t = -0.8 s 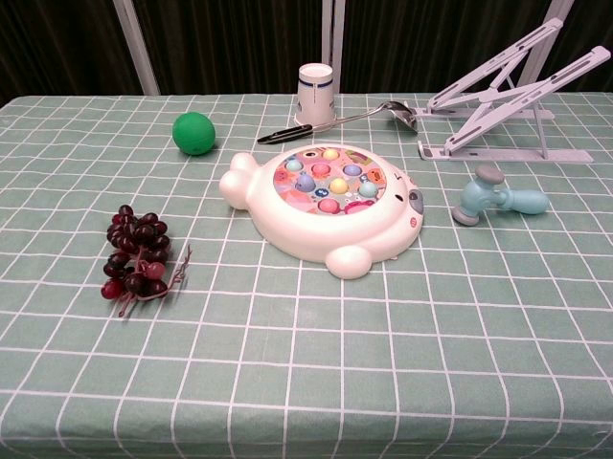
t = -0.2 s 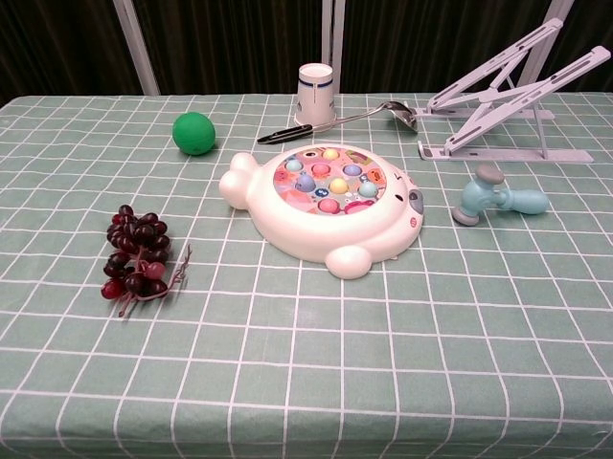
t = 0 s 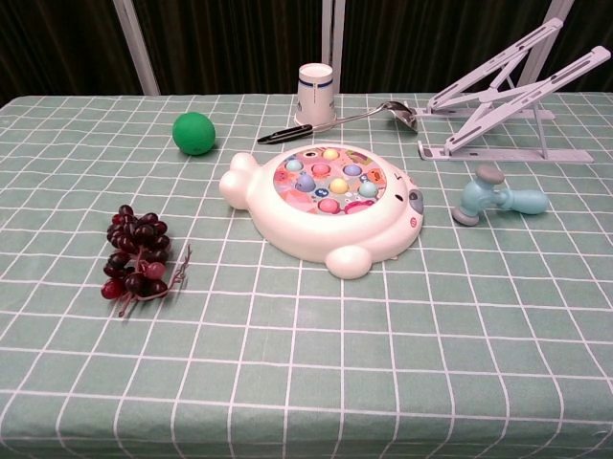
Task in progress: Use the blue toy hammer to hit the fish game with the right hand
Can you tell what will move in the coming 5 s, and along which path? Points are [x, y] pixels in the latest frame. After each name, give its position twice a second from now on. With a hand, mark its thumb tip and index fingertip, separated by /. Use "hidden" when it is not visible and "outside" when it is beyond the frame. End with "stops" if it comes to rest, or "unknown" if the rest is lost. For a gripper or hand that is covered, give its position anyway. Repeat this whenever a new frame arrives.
blue toy hammer: [496, 197] [496, 197] [496, 197] [496, 197] [496, 198] [492, 199] [502, 174] [464, 142] [395, 153] [397, 130] [390, 133]
black and silver robot hand: outside [537, 189]/[504, 145] [502, 206]/[488, 174] [496, 206]/[496, 189] [494, 205]/[495, 191] [489, 205]/[492, 192] [498, 183]/[500, 168] [459, 151]/[459, 135] [390, 162]/[387, 145] [391, 142]/[393, 124] [385, 143]/[387, 127]

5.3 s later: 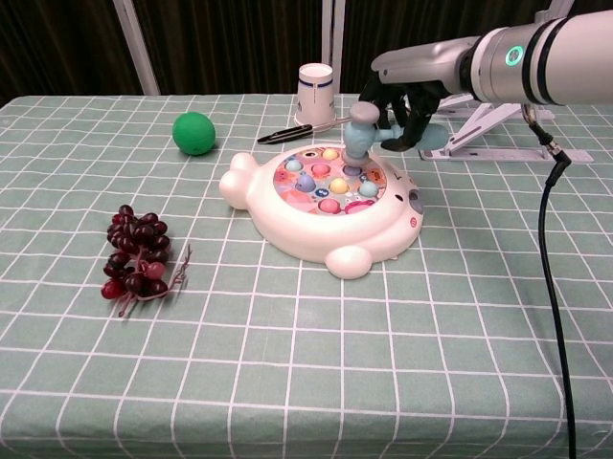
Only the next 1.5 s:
blue toy hammer: [386, 135] [388, 144] [439, 118] [501, 183]
black and silver robot hand: [381, 144]/[383, 129] [383, 153]/[386, 139] [432, 126]/[434, 110] [499, 188]/[493, 171]

